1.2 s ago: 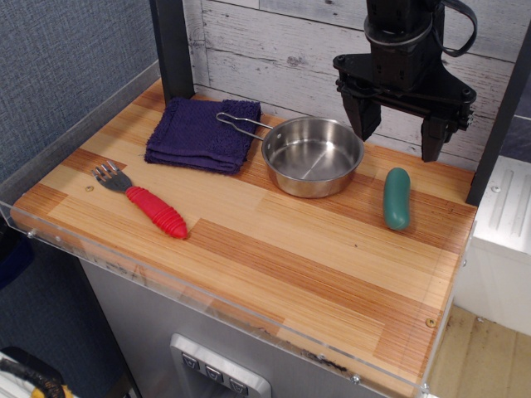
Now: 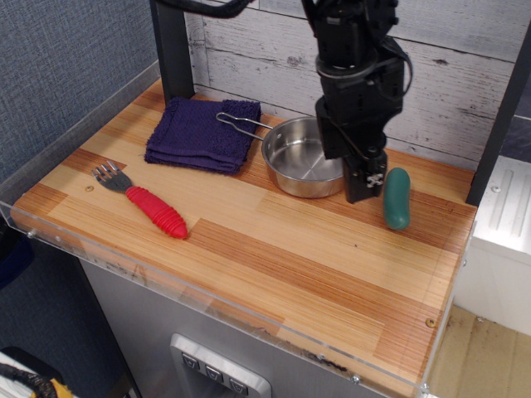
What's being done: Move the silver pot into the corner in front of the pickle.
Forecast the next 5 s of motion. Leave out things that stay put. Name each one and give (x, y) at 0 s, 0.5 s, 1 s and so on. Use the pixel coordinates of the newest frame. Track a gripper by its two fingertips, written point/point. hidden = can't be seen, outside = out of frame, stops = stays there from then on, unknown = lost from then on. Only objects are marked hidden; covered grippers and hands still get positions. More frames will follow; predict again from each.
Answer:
silver pot with wire handle: (309, 155) (309, 155) (309, 155) (309, 156) (295, 167) (291, 145) (288, 123) (298, 155) (322, 219) (338, 254) (344, 273)
black robot gripper: (333, 158)/(358, 201) (315, 137)/(338, 182) (305, 163)/(328, 208) (299, 177)/(318, 221) (306, 204)/(311, 216) (302, 180)/(307, 191) (297, 156)/(302, 167) (309, 190)/(313, 202) (331, 261)/(334, 275) (341, 304)/(344, 319) (344, 331)/(347, 347)

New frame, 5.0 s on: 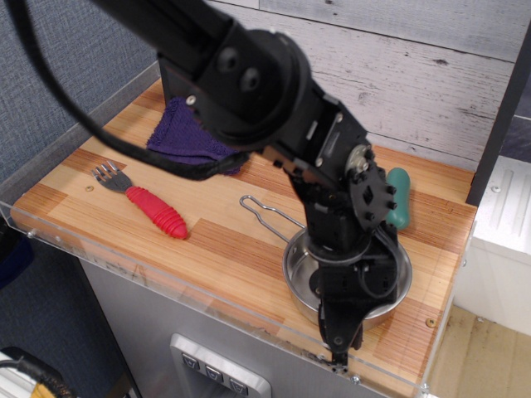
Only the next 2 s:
black robot gripper: (344, 331)/(347, 347) (345, 296)/(348, 339) (350, 254)/(354, 313) (358, 214)/(364, 270) (358, 214)/(364, 270)

